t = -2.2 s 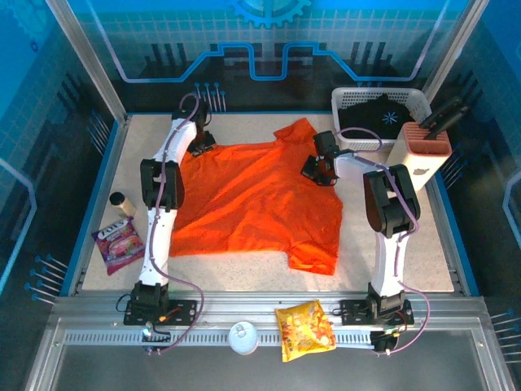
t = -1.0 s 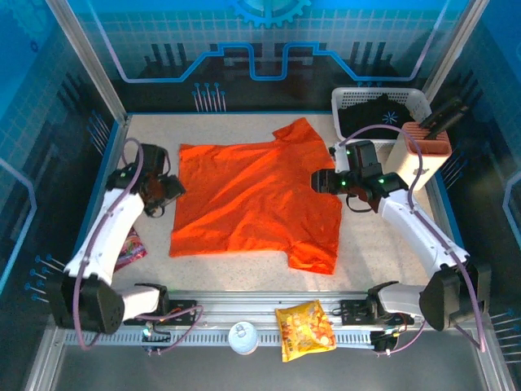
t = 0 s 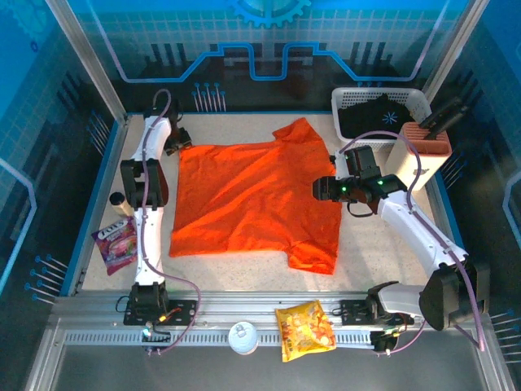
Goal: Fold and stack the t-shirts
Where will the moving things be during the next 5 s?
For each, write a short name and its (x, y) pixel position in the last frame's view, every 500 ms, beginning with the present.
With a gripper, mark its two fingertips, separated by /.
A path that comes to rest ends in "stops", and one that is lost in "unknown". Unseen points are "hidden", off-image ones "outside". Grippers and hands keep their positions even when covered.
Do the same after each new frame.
orange t-shirt: (262, 198) (262, 198) (262, 197) (261, 197) (261, 200) (258, 206) (254, 209) stops
robot's left gripper: (175, 152)/(185, 148) (177, 150)/(188, 147) (185, 150)/(185, 150) (193, 148)/(194, 148) stops
robot's right gripper: (315, 189)/(330, 190) (316, 191)/(331, 192) (314, 186)/(329, 187) (304, 169)/(324, 170) (316, 175)/(318, 175) (302, 184)/(302, 184) (266, 211)/(279, 208) (317, 166)/(331, 169) (321, 161)/(332, 164) (320, 158)/(330, 160) (319, 159)/(332, 158)

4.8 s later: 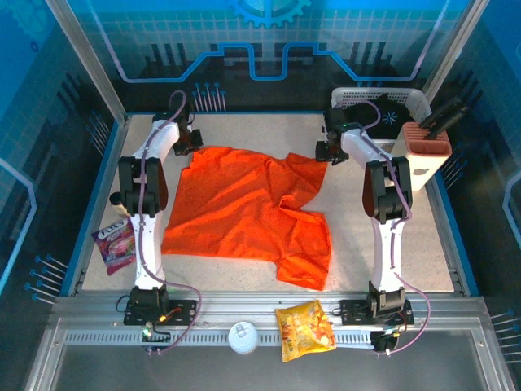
orange t-shirt: (251, 212) (251, 212) (251, 212) (252, 203) (272, 160) (297, 158) (277, 201) (259, 198) (252, 188) (250, 187) (250, 192)
robot's left gripper: (194, 150)/(194, 150) (193, 149)/(194, 149) (194, 150)/(194, 150) (193, 146)/(194, 146) (171, 92)/(172, 92) (133, 108)/(134, 108) (116, 118)/(116, 118) (170, 115)/(171, 115) (187, 127)/(187, 127) (178, 128)/(178, 128) (175, 133)/(175, 133)
robot's right gripper: (321, 159)/(332, 158) (317, 163)/(329, 163) (319, 166)/(326, 165) (323, 159)/(324, 159) (356, 95)/(357, 95) (457, 126)/(459, 125) (453, 122)/(454, 122) (320, 86)/(321, 86) (307, 116)/(307, 116) (314, 119)/(315, 119) (306, 141)/(306, 141)

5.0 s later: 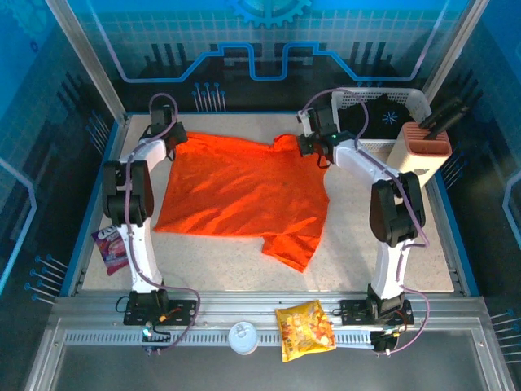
orange t-shirt: (250, 192) (249, 197) (248, 200) (247, 200) stops
robot's left gripper: (175, 133)/(175, 133) (175, 147)/(175, 147) (167, 158)/(179, 155) (145, 145)/(171, 137) (136, 139)/(165, 128) (143, 174)/(170, 160) (140, 185)/(166, 171) (142, 202)/(168, 186) (153, 241)/(171, 224) (149, 238)/(159, 224) (148, 241)/(156, 230)
robot's right gripper: (306, 141)/(306, 140) (310, 166)/(311, 166) (307, 186)/(308, 186) (298, 195)/(313, 192) (288, 185)/(289, 185) (281, 193)/(281, 193) (270, 167)/(271, 167) (267, 186)/(267, 186) (271, 163)/(277, 162) (278, 178)/(284, 176) (284, 177)/(289, 177)

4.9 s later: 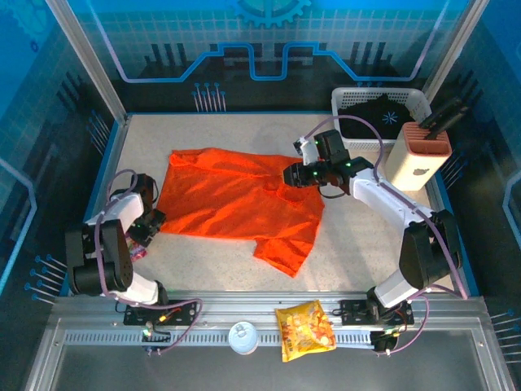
orange t-shirt: (244, 201) (243, 200) (240, 203) (243, 203) (244, 204) (245, 206) (246, 204) (244, 196) (243, 192) (242, 190) (241, 188)
robot's left gripper: (147, 241)/(156, 229) (150, 232)/(155, 225) (153, 229)/(153, 229) (166, 213)/(167, 213) (165, 209)/(165, 208) (163, 209)/(163, 209) (159, 211)/(160, 211) (156, 205)/(156, 205) (155, 199)/(155, 198) (160, 194)/(160, 194) (163, 188)/(163, 188)
robot's right gripper: (283, 177)/(289, 177) (287, 179)/(293, 178) (294, 181)/(302, 177) (289, 252)/(291, 241) (290, 279)/(288, 268) (289, 281)/(289, 277) (292, 255)/(292, 254) (295, 210)/(295, 210) (301, 187)/(302, 187) (301, 187)/(301, 187) (311, 174)/(311, 173)

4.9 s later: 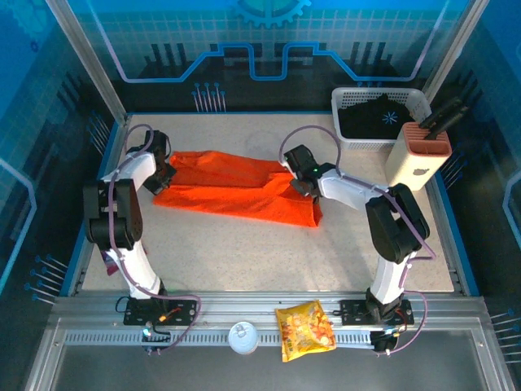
orange t-shirt: (241, 188) (240, 186) (240, 184) (240, 182) (240, 180) (251, 194) (257, 202) (258, 202) (258, 200) (256, 197) (257, 195)
robot's left gripper: (162, 186)/(162, 186) (161, 190)/(163, 188) (157, 183)/(174, 168) (191, 148)/(191, 148) (198, 165)/(198, 165) (211, 206)/(211, 206) (219, 198)/(233, 193) (210, 233)/(217, 231) (220, 245)/(227, 243) (226, 249)/(243, 243) (227, 209)/(256, 203)
robot's right gripper: (308, 177)/(309, 177) (308, 177)/(309, 177) (307, 169)/(317, 165) (302, 200)/(303, 200) (304, 188)/(305, 188) (293, 152)/(294, 153) (288, 148)/(290, 148) (287, 182)/(289, 183) (278, 185)/(280, 186) (273, 174)/(275, 175) (275, 162)/(281, 163)

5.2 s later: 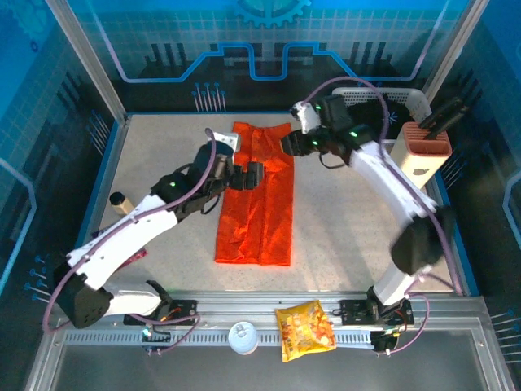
orange t-shirt: (257, 195) (257, 195) (257, 195) (257, 196) (257, 196) (257, 197) (254, 198) (256, 196) (257, 184) (258, 172) (257, 170)
robot's left gripper: (225, 162)/(257, 167) (251, 170)/(258, 205) (231, 234)/(224, 263) (232, 238)/(224, 265) (229, 243)/(220, 269) (225, 251)/(218, 269) (222, 256)/(222, 256) (223, 247)/(223, 247) (231, 203)/(231, 204) (234, 173)/(234, 173) (234, 172)/(234, 172)
robot's right gripper: (282, 145)/(291, 142) (294, 229)/(302, 203) (294, 270)/(290, 247) (286, 271)/(285, 250) (284, 269)/(283, 249) (283, 268)/(283, 254) (280, 261)/(280, 255) (284, 255)/(284, 254) (284, 195)/(284, 195) (288, 177)/(288, 176) (284, 169)/(284, 168)

